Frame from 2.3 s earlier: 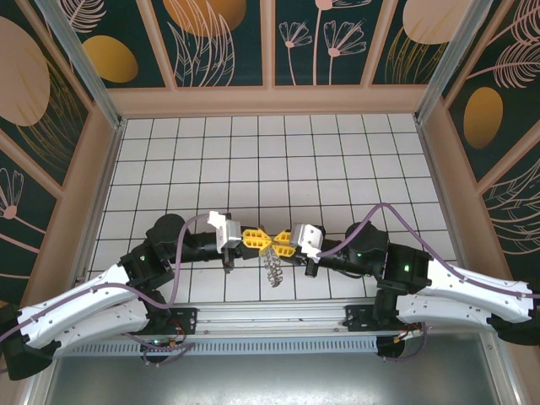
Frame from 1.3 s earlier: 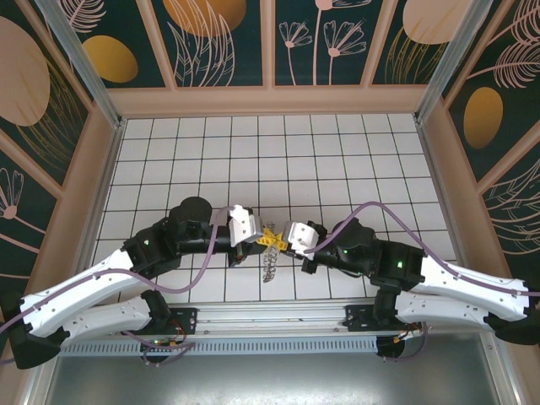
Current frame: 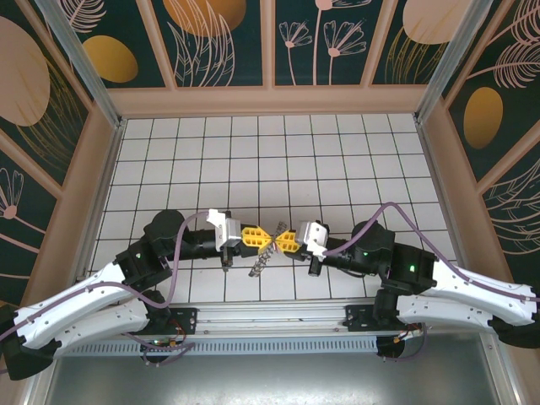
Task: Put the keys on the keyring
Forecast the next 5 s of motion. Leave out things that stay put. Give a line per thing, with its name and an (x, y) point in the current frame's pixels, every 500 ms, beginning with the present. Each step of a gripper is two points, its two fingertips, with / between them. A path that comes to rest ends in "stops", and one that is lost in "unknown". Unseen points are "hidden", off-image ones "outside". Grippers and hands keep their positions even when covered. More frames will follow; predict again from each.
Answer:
metal ring disc with keyrings: (268, 250) (269, 257) (267, 252) (267, 252) (266, 253) (262, 257) (264, 256) (265, 255) (267, 249) (266, 247) (267, 232)
robot's left gripper: (271, 239)/(271, 239) (269, 238)/(269, 238) (268, 238)/(268, 238) (266, 239)/(266, 239) (267, 240)/(267, 240) (266, 240)/(266, 240) (265, 240)/(265, 240) (264, 237)/(264, 237) (266, 231)/(266, 231) (267, 231)/(267, 231) (248, 208)/(266, 241)
robot's right gripper: (277, 241)/(277, 241) (271, 241)/(271, 241) (274, 239)/(275, 237) (277, 251)/(282, 234) (270, 257)/(274, 239) (266, 261)/(269, 243) (267, 246)/(267, 246) (269, 237)/(269, 237) (269, 237)/(269, 237) (274, 233)/(274, 233) (273, 215)/(273, 215)

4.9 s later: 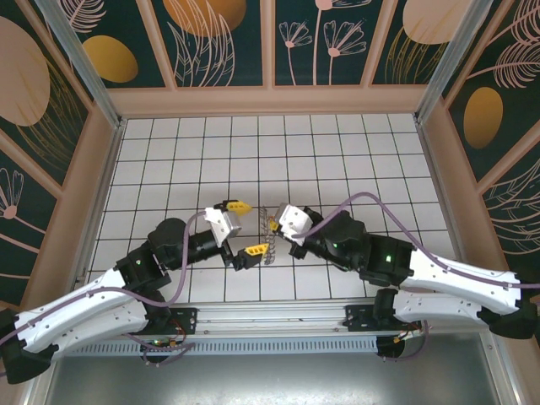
metal ring disc with keyrings: (267, 235) (266, 210) (239, 181) (246, 182) (251, 198) (267, 221) (274, 231) stops
robot's left gripper: (253, 210)/(268, 243) (217, 212)/(244, 230) (194, 209)/(224, 220) (191, 213)/(221, 222) (197, 213)/(227, 224) (200, 213)/(230, 224) (208, 213)/(237, 225) (213, 211)/(242, 224) (182, 181)/(214, 177) (137, 185)/(168, 173) (138, 187)/(168, 179)
robot's right gripper: (272, 220)/(273, 220) (266, 194)/(266, 193) (242, 168)/(243, 168) (246, 166)/(247, 166) (263, 208)/(263, 208) (285, 247)/(285, 247) (288, 264)/(294, 262) (279, 223)/(307, 214) (361, 172)/(391, 178) (369, 194)/(399, 198) (366, 188)/(395, 192)

